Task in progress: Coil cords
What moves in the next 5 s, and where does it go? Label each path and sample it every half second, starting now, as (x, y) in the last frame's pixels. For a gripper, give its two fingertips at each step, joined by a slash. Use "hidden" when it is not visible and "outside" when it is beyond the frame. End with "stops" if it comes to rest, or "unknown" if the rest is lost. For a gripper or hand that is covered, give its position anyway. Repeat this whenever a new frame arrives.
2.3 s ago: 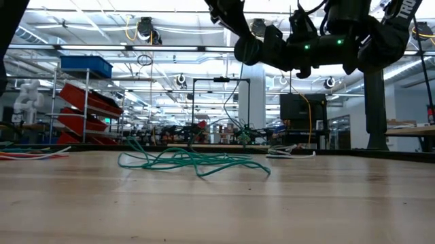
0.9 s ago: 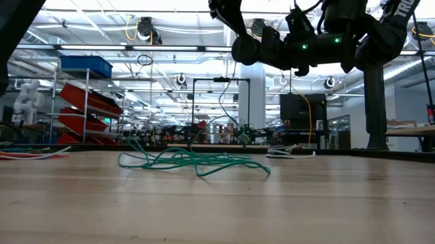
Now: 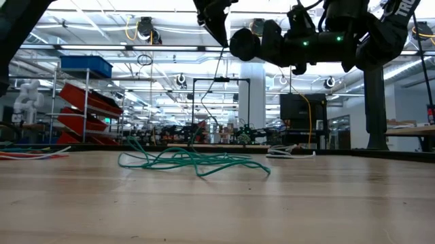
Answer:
robot's left gripper: (226, 46)/(226, 46) (228, 45)/(229, 45) (224, 46)/(225, 47) (221, 46)/(221, 45) (219, 53)/(219, 53) (190, 112)/(190, 111) (212, 116)/(213, 114) (220, 84)/(222, 83) (222, 91)/(225, 90) (223, 90)/(228, 87) (230, 98)/(236, 95)

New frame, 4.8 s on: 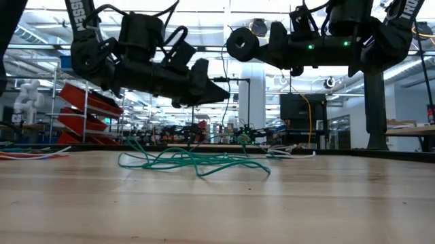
black spool: (243, 45) (243, 45) (242, 44) (242, 44) (241, 43) (241, 44) (243, 46) (252, 42) (263, 35) (264, 35) (263, 38)
robot's left gripper: (225, 98)/(230, 95) (229, 98)/(235, 95) (231, 99)/(232, 98) (246, 100)/(246, 100) (253, 98)/(253, 98) (254, 96)/(256, 96) (248, 102)/(253, 101) (246, 89)/(251, 89) (245, 87)/(249, 88) (248, 80)/(253, 81) (240, 83)/(245, 84)
robot's right gripper: (251, 54)/(251, 54) (251, 54)/(251, 54) (251, 54)/(251, 54) (250, 52)/(250, 52) (250, 53)/(250, 53) (249, 54)/(249, 54) (250, 54)/(250, 54) (256, 49)/(256, 49) (274, 43)/(274, 43) stops

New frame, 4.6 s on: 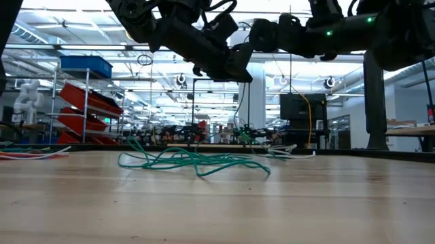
black spool: (264, 35) (263, 39) (261, 43) (261, 45) (260, 45) (258, 44) (257, 52) (257, 58) (256, 63) (256, 68) (254, 66)
robot's left gripper: (247, 80)/(252, 80) (240, 83)/(245, 84) (243, 81)/(248, 82) (243, 84)/(244, 85) (241, 93)/(241, 93) (257, 81)/(257, 81) (264, 71)/(264, 71) (268, 63)/(268, 63) (268, 58)/(268, 58) (246, 53)/(246, 53) (237, 65)/(237, 65)
robot's right gripper: (275, 44)/(275, 44) (274, 44)/(274, 44) (272, 50)/(272, 50) (272, 53)/(272, 53) (268, 51)/(268, 51) (268, 52)/(268, 52) (267, 57)/(267, 57) (269, 68)/(269, 68) (269, 77)/(269, 77) (265, 74)/(265, 74) (264, 67)/(264, 67)

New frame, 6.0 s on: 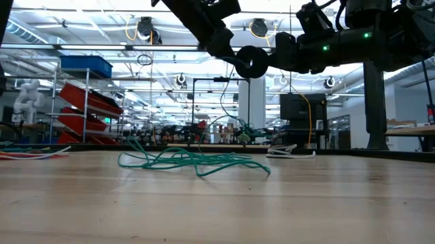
black spool: (251, 62) (251, 61) (251, 59) (251, 59) (251, 56) stops
robot's left gripper: (237, 63)/(238, 64) (239, 65)/(239, 65) (236, 70)/(236, 70) (231, 73)/(232, 76) (228, 81)/(230, 82) (228, 96)/(231, 98) (228, 103)/(231, 104) (230, 99)/(234, 98) (232, 104)/(233, 103) (245, 96)/(245, 96) (257, 99)/(257, 99)
robot's right gripper: (264, 62)/(264, 62) (264, 62)/(264, 62) (264, 60)/(264, 60) (264, 59)/(264, 59) (263, 56)/(263, 56) (264, 54)/(264, 54) (264, 54)/(264, 54) (264, 54)/(264, 54) (264, 53)/(264, 53) (264, 52)/(264, 52) (269, 57)/(269, 57)

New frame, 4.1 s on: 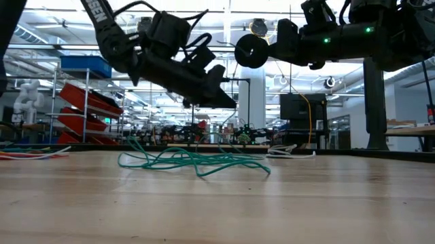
black spool: (251, 52) (253, 53) (254, 54) (254, 54) (251, 58) (247, 69) (247, 76) (246, 80) (246, 83) (245, 83) (243, 79)
robot's left gripper: (235, 106)/(235, 106) (248, 96)/(249, 96) (258, 96)/(258, 96) (254, 99)/(254, 99) (257, 91)/(257, 91) (255, 97)/(255, 97) (252, 99)/(252, 99) (249, 96)/(249, 96) (256, 80)/(256, 80) (249, 70)/(249, 70) (225, 73)/(225, 73)
robot's right gripper: (264, 52)/(264, 52) (264, 52)/(264, 52) (269, 57)/(269, 57) (267, 56)/(267, 56) (260, 58)/(260, 58) (258, 67)/(258, 67) (258, 75)/(258, 75) (257, 79)/(257, 79) (257, 82)/(257, 82) (257, 85)/(257, 85) (255, 78)/(255, 78)

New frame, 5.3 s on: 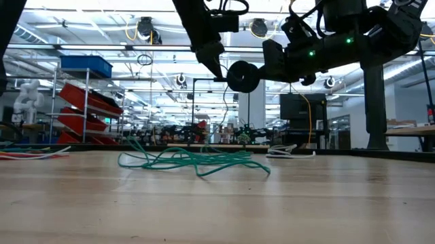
black spool: (243, 77) (243, 74) (243, 64) (239, 45) (237, 45) (239, 54) (239, 61) (242, 72) (244, 80) stops
robot's left gripper: (220, 76)/(220, 76) (215, 80)/(215, 81) (209, 54)/(209, 54) (205, 53)/(205, 53) (234, 72)/(234, 71) (243, 74)/(243, 73) (246, 82)/(246, 81) (247, 92)/(247, 92) (247, 100)/(247, 99) (247, 99)/(248, 98) (241, 111)/(242, 111)
robot's right gripper: (255, 76)/(255, 76) (255, 73)/(255, 73) (256, 63)/(256, 63) (252, 48)/(252, 48) (250, 44)/(250, 44) (252, 54)/(252, 54) (252, 64)/(252, 64) (254, 77)/(254, 77) (257, 86)/(257, 86) stops

